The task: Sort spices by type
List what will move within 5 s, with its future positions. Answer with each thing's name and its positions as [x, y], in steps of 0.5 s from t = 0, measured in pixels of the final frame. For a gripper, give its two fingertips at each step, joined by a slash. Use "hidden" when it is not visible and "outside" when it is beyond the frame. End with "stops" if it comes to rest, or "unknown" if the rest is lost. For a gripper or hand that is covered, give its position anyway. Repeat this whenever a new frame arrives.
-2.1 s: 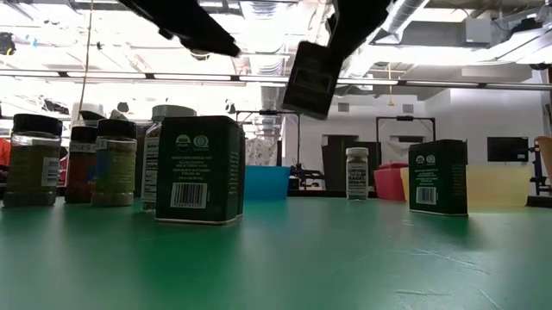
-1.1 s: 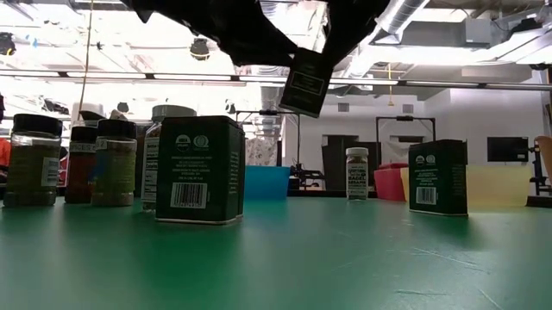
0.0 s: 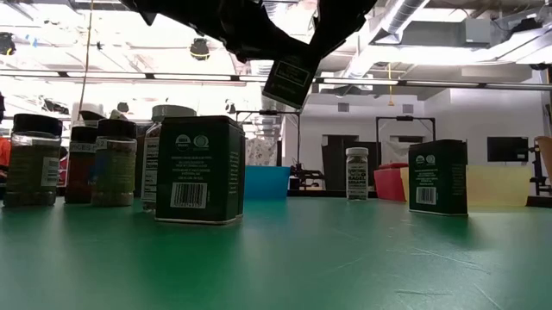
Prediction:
dark green spice tin: [292, 77] [292, 79] [281, 100] [260, 108] [269, 114] [277, 121] [268, 132] [255, 143] [253, 146] [259, 161] [255, 174]
robot's left gripper: [299, 55]/[300, 51] [298, 58]/[300, 53] [284, 85]/[288, 83] [262, 98]/[267, 96] [263, 120]/[270, 119] [284, 112]/[289, 112] [270, 116]/[275, 115] [257, 128]/[262, 127] [252, 137]/[258, 137] [262, 145]/[268, 145] [264, 163]/[270, 164]
robot's right gripper: [303, 62]/[302, 67] [302, 59]/[301, 66] [334, 47]/[337, 50] [340, 88]/[343, 87] [337, 60]/[342, 63] [325, 63]/[329, 67] [316, 79]/[321, 82] [314, 74]/[316, 77] [307, 67]/[309, 71] stops

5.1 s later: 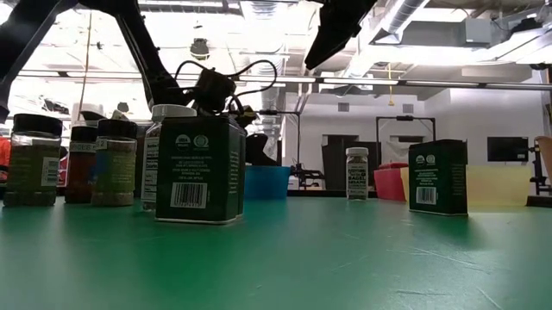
dark green spice tin: [438, 177] [438, 177] [438, 177] [438, 177] [438, 177] [438, 177] [438, 177] [438, 177] [442, 177] [433, 177] [385, 153]
robot's left gripper: [264, 163]/[270, 164] [259, 157]/[267, 158] [257, 159]/[265, 161] [254, 152]/[266, 154] [256, 95]/[263, 95] [238, 72]/[240, 68] [228, 58]/[228, 51] [229, 60]/[228, 54] [226, 67]/[224, 62] [226, 67]/[224, 62] [228, 63]/[227, 56]
robot's right gripper: [305, 64]/[307, 68] [306, 64]/[308, 70] [306, 64]/[309, 70] [307, 65]/[309, 70] [334, 80]/[336, 87] [396, 110]/[405, 116] [399, 118]/[419, 123] [424, 140]/[444, 138] [423, 165]/[443, 161] [421, 169]/[434, 167] [405, 163]/[413, 163]

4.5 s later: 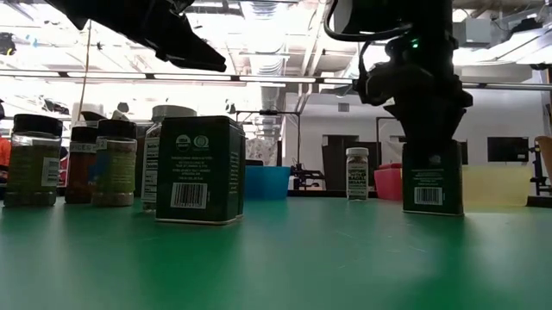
dark green spice tin: [433, 177] [385, 153] [328, 128] [279, 118] [267, 135] [259, 147] [260, 153] [260, 160] [266, 175] stops
robot's left gripper: [226, 67]/[224, 62] [228, 63]/[227, 56] [229, 59]/[231, 47] [219, 59]/[222, 47] [193, 43]/[196, 31] [189, 47]/[191, 36] [188, 48]/[191, 37] [188, 50]/[191, 39] stops
robot's right gripper: [421, 169]/[434, 167] [405, 163]/[413, 163] [303, 109]/[304, 111] [277, 116]/[277, 114] [255, 124]/[255, 121] [259, 133]/[257, 130] [261, 136]/[258, 134] [259, 147]/[256, 144] [260, 148]/[256, 144] [255, 139]/[253, 135] [254, 108]/[250, 111]

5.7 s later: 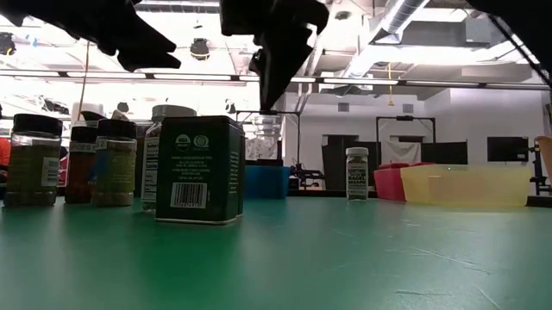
green-label spice jar with black lid: [115, 163] [115, 163] [115, 163] [115, 163] [116, 163] [116, 163] [123, 154] [167, 122] [209, 100] [229, 87] [236, 80]
robot's left gripper: [180, 63]/[175, 49] [179, 64]/[175, 50] [194, 74]/[182, 62] [139, 111]/[123, 108] [132, 129]/[112, 127] [130, 152]/[111, 151] [134, 153]/[120, 156] [181, 104]/[175, 107] [216, 93]/[216, 92] [228, 81]/[230, 76] [239, 88]/[241, 85]
robot's right gripper: [268, 103]/[262, 111] [280, 64]/[278, 76] [300, 115]/[300, 119] [310, 109]/[310, 111] [304, 103]/[305, 106] [301, 98]/[302, 102] [301, 98]/[302, 103] [272, 90]/[276, 92] [246, 80]/[250, 82] [237, 85]/[243, 86] [224, 90]/[232, 90]

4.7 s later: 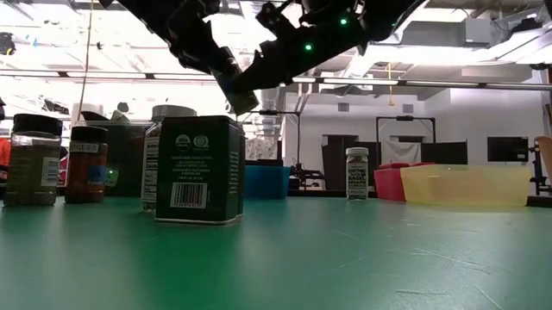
green-label spice jar with black lid: [235, 81] [238, 80] [241, 78] [244, 77] [247, 78] [260, 86] [288, 81] [331, 82] [384, 99] [421, 120] [445, 136]
robot's left gripper: [232, 77]/[234, 72] [242, 94]/[244, 91] [240, 90]/[242, 85] [242, 69]/[243, 62] [244, 61]/[245, 54] [246, 45]/[248, 35] [237, 50]/[236, 38] [215, 61]/[212, 47] [216, 52]/[215, 35] [221, 51]/[221, 35] [225, 36]/[225, 20]
robot's right gripper: [228, 86]/[237, 86] [227, 101]/[234, 100] [228, 100]/[234, 100] [239, 90]/[244, 91] [239, 89]/[245, 90] [247, 109]/[253, 108] [264, 101]/[269, 103] [318, 77]/[322, 81] [376, 108]/[388, 109] [406, 128]/[422, 126] [430, 131]/[449, 130]

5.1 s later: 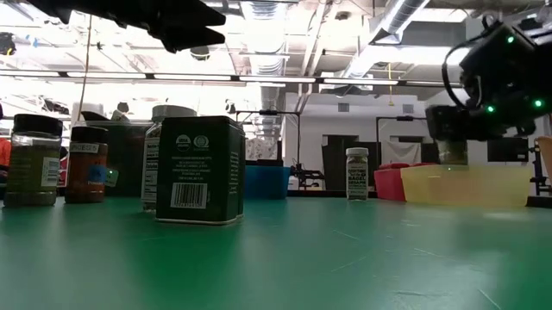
green-label spice jar with black lid: [448, 139] [450, 152] [449, 157] [443, 159] [430, 148] [423, 157] [420, 164] [419, 160] [418, 156] [420, 159] [421, 152]
robot's right gripper: [435, 134]/[454, 135] [434, 151]/[456, 153] [430, 158]/[454, 159] [424, 161]/[445, 159] [414, 150]/[435, 150] [408, 162]/[427, 162] [401, 168]/[419, 168] [395, 161]/[412, 162] [395, 159]/[413, 161] [395, 161]/[413, 161] [396, 156]/[414, 156]

